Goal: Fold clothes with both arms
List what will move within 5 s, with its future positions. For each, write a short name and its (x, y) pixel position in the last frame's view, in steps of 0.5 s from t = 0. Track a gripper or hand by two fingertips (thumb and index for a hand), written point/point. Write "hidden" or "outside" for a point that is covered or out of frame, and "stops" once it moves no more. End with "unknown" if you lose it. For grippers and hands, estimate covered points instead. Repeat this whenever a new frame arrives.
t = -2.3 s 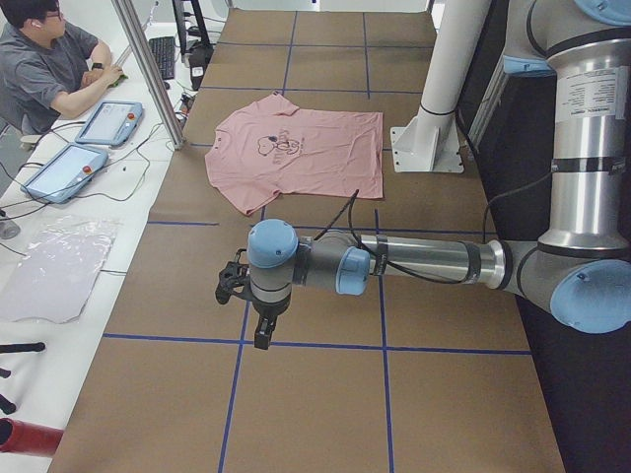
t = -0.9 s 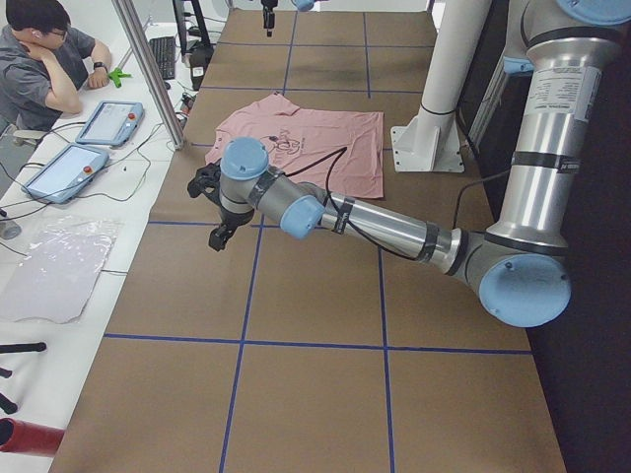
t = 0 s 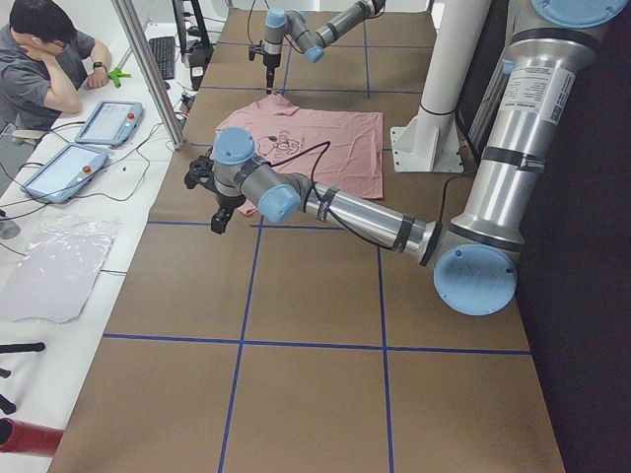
robot's left gripper: (222, 230)/(237, 205) (222, 229)/(237, 204) (222, 228)/(237, 203) (222, 229)/(237, 203) (222, 230)/(237, 204) (222, 229)/(237, 203) (225, 219)/(239, 195) (240, 205)/(246, 184) (245, 219)/(248, 199) (246, 223)/(248, 205) (247, 218)/(249, 205)
robot's right gripper: (269, 95)/(269, 85) (274, 99)/(274, 89) (274, 99)/(274, 95) (271, 96)/(271, 96) (259, 108)/(259, 107) (254, 122)/(254, 122) (256, 126)/(256, 119) (271, 104)/(272, 93) (273, 89)/(275, 78) stops

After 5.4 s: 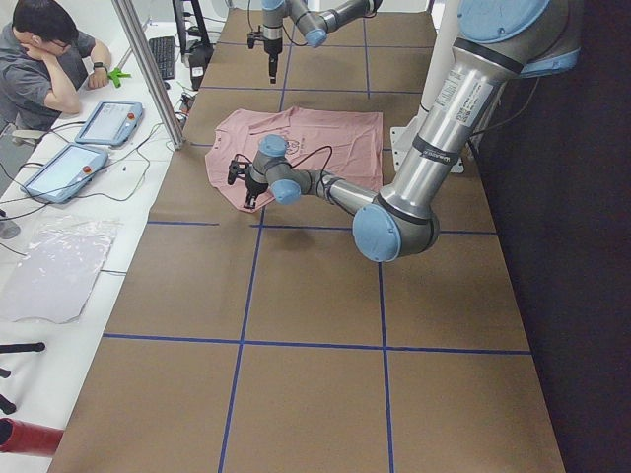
robot's left gripper: (247, 208)/(247, 206) (247, 180)/(247, 180) (254, 150)/(254, 150) (255, 149)/(255, 148) (262, 149)/(259, 136) (288, 152)/(286, 133) (306, 164)/(306, 143) (308, 168)/(308, 148) stops
robot's right gripper: (274, 84)/(275, 74) (274, 85)/(275, 74) (274, 84)/(275, 74) (274, 84)/(275, 74) (278, 85)/(279, 74) (314, 88)/(316, 78) (359, 103)/(361, 93) (380, 111)/(381, 101) (379, 117)/(381, 107) stops

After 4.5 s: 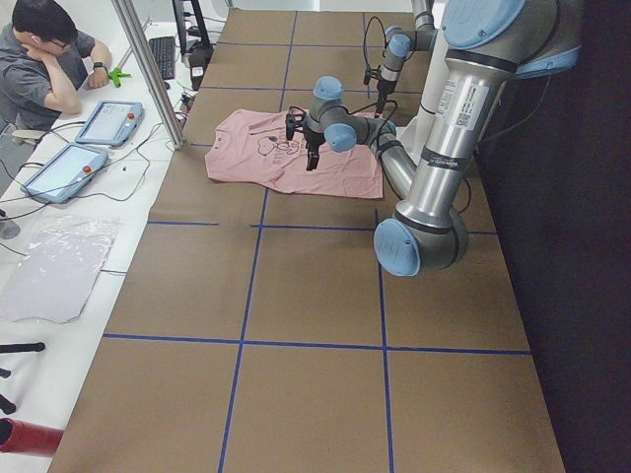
pink printed T-shirt: (297, 152) (297, 152) (297, 152) (297, 152) (297, 151) (297, 151) (297, 151) (297, 152) (297, 151) (301, 150) (315, 147)
robot's left gripper: (309, 170)/(308, 150) (309, 169)/(308, 149) (309, 170)/(309, 150) (313, 171)/(312, 151) (324, 180)/(321, 161) (366, 198)/(359, 180) (377, 203)/(370, 184) (380, 204)/(372, 187) (378, 198)/(375, 192) (378, 192)/(378, 192) (389, 177)/(389, 176)
robot's right gripper: (376, 119)/(378, 108) (377, 119)/(378, 111) (376, 118)/(377, 112) (376, 115)/(376, 115) (375, 114)/(375, 113) (374, 112)/(374, 111) (374, 111)/(374, 111) (374, 111)/(374, 111) (374, 111)/(374, 111) (374, 110)/(374, 109) (383, 101)/(383, 101)

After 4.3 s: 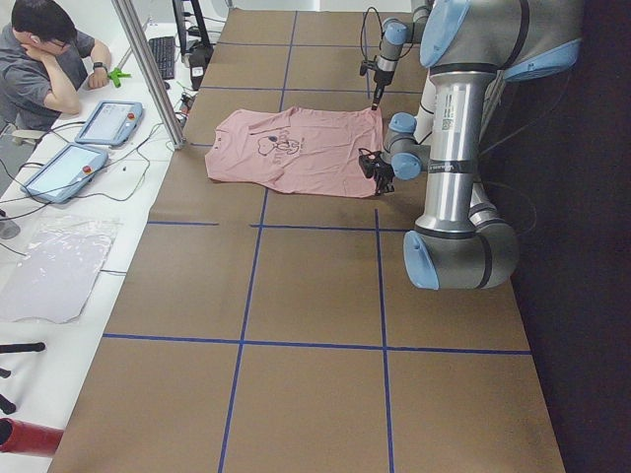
pink printed T-shirt: (297, 151) (310, 148) (324, 144) (327, 144) (321, 147) (314, 150) (309, 151) (305, 152) (301, 153) stops
robot's left gripper: (377, 194)/(377, 194) (384, 183)/(384, 183) (407, 160)/(407, 160) (423, 146)/(423, 145) (400, 148)/(400, 147) (355, 163)/(355, 162) (319, 163)/(319, 162) (292, 177)/(292, 176) (281, 183)/(281, 182) (276, 184)/(276, 183) (275, 182)/(275, 182)
robot's right gripper: (374, 110)/(374, 110) (377, 106)/(377, 106) (399, 86)/(399, 86) (404, 74)/(404, 74) (382, 80)/(382, 80) (349, 84)/(349, 84) (321, 85)/(321, 85) (302, 89)/(302, 89) (286, 96)/(286, 96) (279, 99)/(279, 99) (278, 102)/(278, 102)

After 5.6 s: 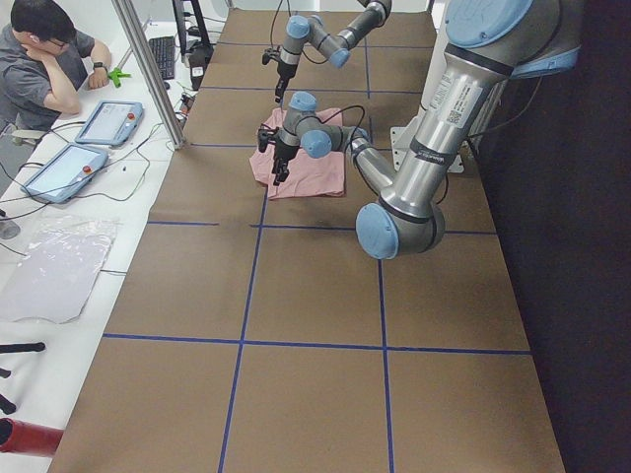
pink printed T-shirt: (300, 154) (300, 154) (300, 154) (300, 154) (300, 154) (311, 147) (324, 140) (336, 133) stops
hand on the left: (30, 51)/(23, 43) (30, 51)/(23, 43) (30, 52)/(24, 45) (30, 52)/(25, 47) (31, 53)/(26, 48) (31, 51)/(26, 47) (31, 49)/(26, 46) (32, 47)/(26, 44) (42, 40)/(43, 36) (51, 34)/(56, 29) (54, 32)/(58, 27)
robot's left gripper: (276, 185)/(274, 175) (277, 183)/(274, 165) (279, 174)/(276, 155) (282, 169)/(278, 150) (282, 169)/(279, 150) (282, 169)/(279, 150) (283, 169)/(279, 150) (284, 167)/(280, 149) (309, 166)/(303, 147) (348, 172)/(338, 156) (356, 180)/(345, 165)
robot's right gripper: (278, 103)/(280, 100) (291, 98)/(296, 90) (324, 107)/(327, 97) (335, 114)/(337, 103) (336, 115)/(337, 110) (337, 110)/(337, 110) (364, 100)/(364, 100) (395, 102)/(395, 100) (378, 98)/(379, 90) (354, 87)/(357, 80) (350, 85)/(353, 79)

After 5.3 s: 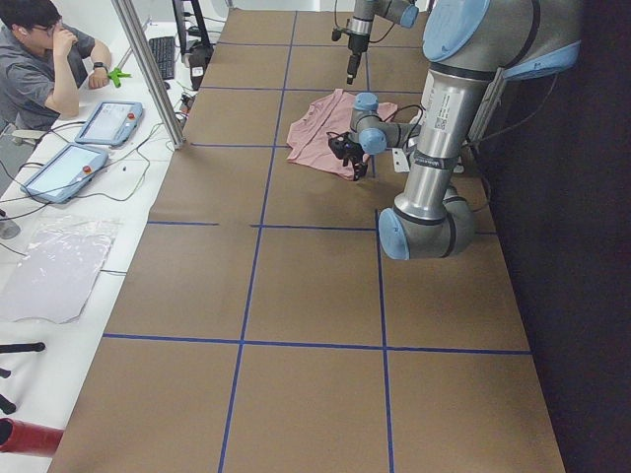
pink printed T-shirt: (337, 133) (337, 133) (332, 136) (325, 140) (314, 143) (302, 147) (293, 149) stops
hand on the left: (56, 32)/(59, 26) (43, 32)/(45, 23) (53, 34)/(55, 24) (65, 37)/(67, 26) (52, 41)/(51, 32) (39, 45)/(36, 38) (30, 49)/(24, 42) stops
robot's left gripper: (355, 181)/(345, 167) (350, 176)/(347, 173) (343, 176)/(343, 175) (310, 179)/(309, 178) (266, 178)/(266, 178) (247, 161)/(246, 161) (233, 157)/(233, 156) (231, 163)/(230, 150) (257, 170)/(253, 151) (315, 172)/(305, 154) (361, 180)/(347, 166)
robot's right gripper: (349, 85)/(353, 79) (349, 85)/(353, 79) (346, 83)/(350, 77) (344, 82)/(348, 76) (340, 80)/(345, 74) (338, 79)/(343, 73) (337, 79)/(342, 74) (336, 81)/(342, 75) (336, 85)/(341, 79) stops

